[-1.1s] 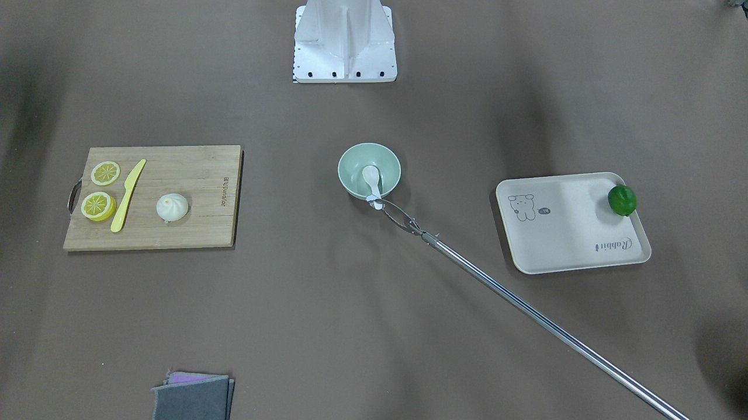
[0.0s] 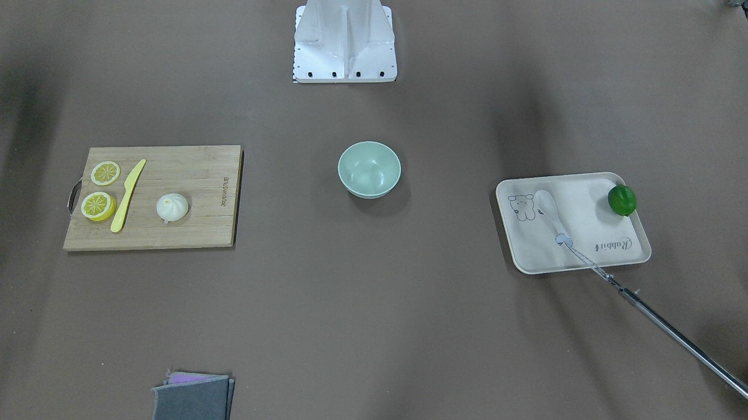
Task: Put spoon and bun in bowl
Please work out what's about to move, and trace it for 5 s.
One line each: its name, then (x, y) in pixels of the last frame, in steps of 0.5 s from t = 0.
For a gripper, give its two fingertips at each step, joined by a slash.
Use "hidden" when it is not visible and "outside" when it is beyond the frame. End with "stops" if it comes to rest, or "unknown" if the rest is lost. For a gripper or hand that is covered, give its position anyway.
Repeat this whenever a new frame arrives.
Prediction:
robot's left gripper: outside outside outside outside outside outside/(706, 157) (633, 196)/(594, 193) (587, 222)/(554, 220) (574, 230)/(547, 228) (564, 230)/(547, 230) (555, 229)/(547, 229)
robot's right gripper: outside outside outside outside outside outside (46, 174)/(3, 188) (99, 181)/(58, 194) (108, 181)/(66, 194) stops

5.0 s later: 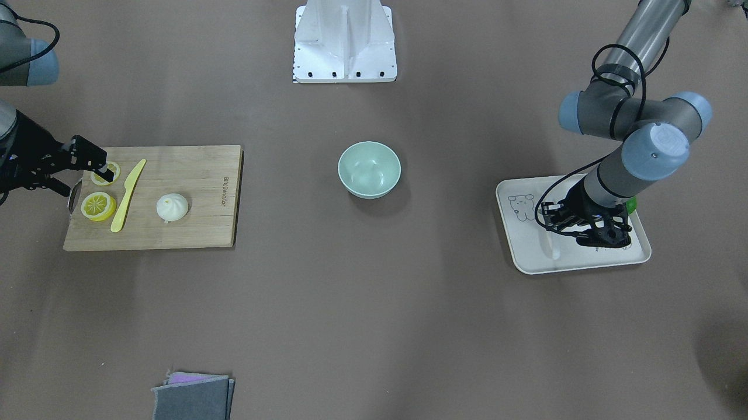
white spoon: (549, 226) (472, 210) (400, 195) (385, 187) (373, 181) stops
white bun: (172, 207) (172, 207) (172, 207) (172, 207) (181, 205) (234, 194) (285, 183) (330, 174) (372, 166) stops
robot's left gripper: (554, 229)/(547, 228) (501, 216)/(493, 214) (401, 189)/(393, 188) (385, 181)/(366, 177) (405, 184)/(365, 177) (477, 194)/(437, 186) (590, 201)/(552, 186) (627, 203)/(588, 188) (633, 203)/(594, 188) (730, 205)/(686, 192) outside
robot's right gripper: (110, 180)/(69, 193) (135, 184)/(93, 195) (162, 187)/(121, 198) (176, 188)/(138, 199) (192, 195)/(158, 205) (204, 198)/(194, 202) (304, 167)/(297, 169) (367, 138)/(363, 139) (378, 147)/(351, 153) (266, 172)/(222, 180) (52, 185)/(2, 198)

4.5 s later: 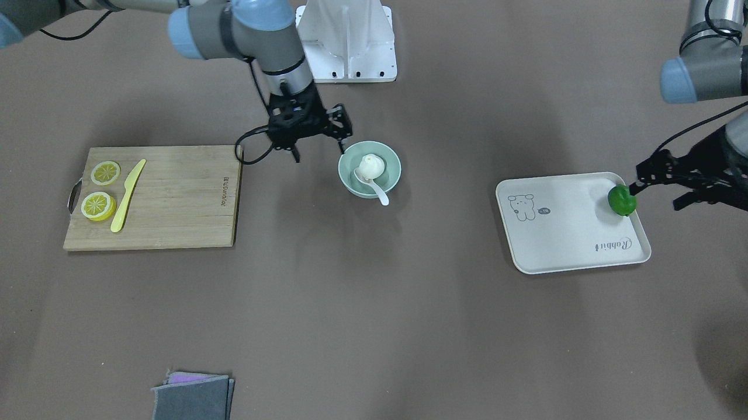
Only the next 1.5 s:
robot's left gripper: (730, 205)/(686, 192) outside outside outside
robot's right gripper: (266, 172)/(222, 180) (52, 185)/(2, 198) outside outside

